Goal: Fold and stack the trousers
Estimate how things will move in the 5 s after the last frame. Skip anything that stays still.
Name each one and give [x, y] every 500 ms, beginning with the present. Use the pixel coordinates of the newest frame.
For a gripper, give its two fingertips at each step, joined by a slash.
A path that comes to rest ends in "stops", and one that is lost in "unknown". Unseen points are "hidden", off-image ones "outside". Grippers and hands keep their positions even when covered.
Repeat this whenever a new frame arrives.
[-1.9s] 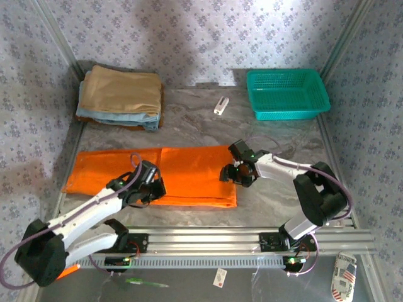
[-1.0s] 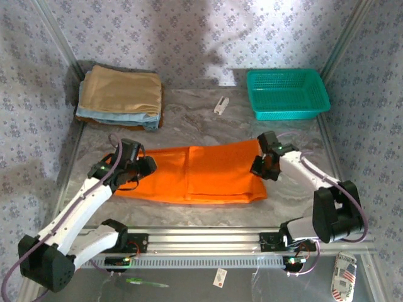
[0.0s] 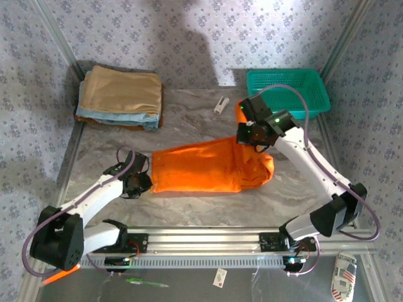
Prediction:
orange trousers: [214, 164] [202, 169] [196, 167] [194, 165] [191, 166] [187, 167] [190, 177] [195, 175] [209, 178] [211, 184] [211, 184]
robot's left gripper: [144, 188]/[146, 187] [152, 186]/[152, 186] [153, 186]/[153, 186] [152, 186]/[152, 186] [133, 191]/[140, 183] [150, 174]/[156, 170] [151, 200]/[152, 200] [146, 193]/[147, 192] [160, 167]/[160, 167] [179, 138]/[184, 137] [182, 203]/[190, 205]
robot's right gripper: [245, 138]/[245, 138] [192, 146]/[193, 146] [172, 152]/[172, 152] [160, 162]/[161, 162] [141, 156]/[151, 161] [208, 142]/[209, 143] [212, 192]/[212, 192] [220, 174]/[220, 174] [231, 175]/[231, 175] [232, 200]/[232, 201] [228, 199]/[228, 199]

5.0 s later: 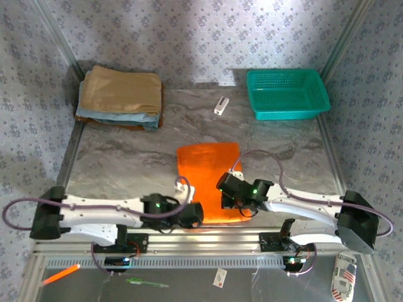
orange trousers: [211, 184] [211, 184] [208, 170] [202, 167] [201, 166] [201, 166] [199, 163] [197, 160] [195, 158] [191, 157] [190, 157]
robot's left gripper: [183, 210]/[191, 212] [188, 220]/[193, 220] [179, 205]/[179, 205] [174, 211]/[174, 211] [175, 221]/[186, 225] [183, 217]/[193, 220] [175, 206]/[178, 207] [179, 205]/[183, 206] [185, 203]/[190, 205] [193, 204]/[193, 204] [181, 217]/[188, 222]
robot's right gripper: [227, 199]/[227, 199] [229, 199]/[229, 199] [227, 184]/[227, 184] [223, 173]/[223, 174] [228, 172]/[228, 172] [225, 189]/[225, 189] [224, 185]/[224, 185] [224, 176]/[225, 176] [222, 174]/[222, 174] [222, 170]/[222, 171] [221, 167]/[221, 167]

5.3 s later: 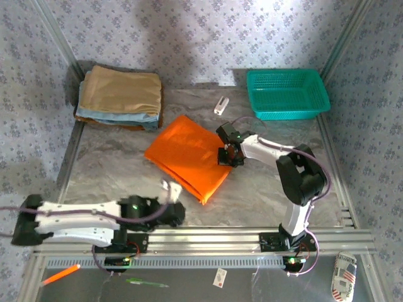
orange trousers: [191, 158] [191, 158] [194, 163] [196, 175] [194, 178] stops
stack of folded trousers: [120, 100] [120, 100] [120, 100] [120, 100] [120, 100] [120, 100] [121, 101] [140, 109] [159, 115] stops
robot's left gripper: [168, 204]/[181, 209] [153, 144]/[163, 142] [163, 153]/[170, 151] [151, 183]/[165, 179] [149, 129]/[166, 124] [152, 122]/[162, 122] [155, 123]/[155, 123] [174, 134]/[174, 134] [195, 140]/[215, 137] [150, 176]/[169, 169] [153, 189]/[163, 185]
robot's right gripper: [225, 162]/[226, 162] [200, 174]/[205, 174] [223, 188]/[224, 188] [238, 183]/[239, 183] [236, 174]/[246, 175] [243, 167]/[255, 171] [247, 164]/[257, 169] [249, 162]/[259, 166] [249, 169]/[260, 174] [231, 167]/[245, 170] [226, 173]/[232, 173]

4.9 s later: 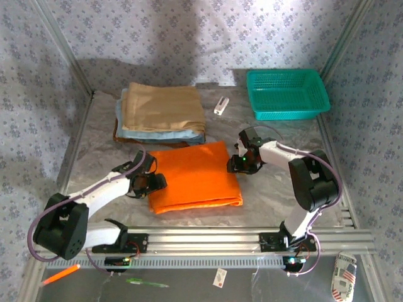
orange trousers: [193, 178] [194, 177] [188, 163] [175, 127] [163, 99] [161, 101] stops
robot's left gripper: [148, 192]/[163, 186] [160, 182]/[161, 182] [158, 171]/[159, 170] [133, 127]/[134, 127] [127, 102]/[128, 101] [122, 109]/[128, 105] [105, 108]/[119, 96] [122, 131]/[135, 121] [103, 121]/[120, 107] [127, 144]/[145, 137] [190, 143]/[210, 142]
robot's right gripper: [228, 171]/[237, 172] [225, 174]/[226, 174] [228, 165]/[228, 165] [211, 123]/[212, 123] [201, 97]/[202, 97] [196, 99]/[201, 101] [204, 104]/[211, 107] [191, 122]/[197, 123] [196, 108]/[205, 110] [213, 128]/[226, 129] [253, 147]/[267, 153]

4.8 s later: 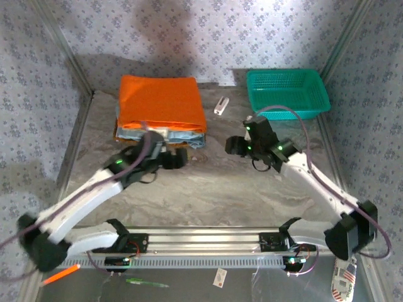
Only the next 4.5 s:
orange trousers: [161, 104] [156, 102] [137, 97] [121, 94] stops
stack of folded trousers: [161, 116] [157, 114] [139, 111] [123, 107] stops
robot's left gripper: [162, 154]/[184, 153] [186, 140]/[203, 137] [169, 135]/[182, 128] [147, 134]/[160, 126] [144, 133]/[157, 126] [129, 125]/[152, 118] [110, 163]/[135, 159] [97, 170]/[120, 161] [110, 152]/[131, 148] [113, 145]/[134, 142]
robot's right gripper: [228, 145]/[242, 147] [259, 152]/[273, 159] [261, 153]/[274, 161] [262, 153]/[275, 161] [263, 152]/[276, 160] [265, 139]/[283, 148] [266, 145]/[289, 147] [265, 150]/[288, 146] [265, 148]/[287, 147] [268, 144]/[289, 144]

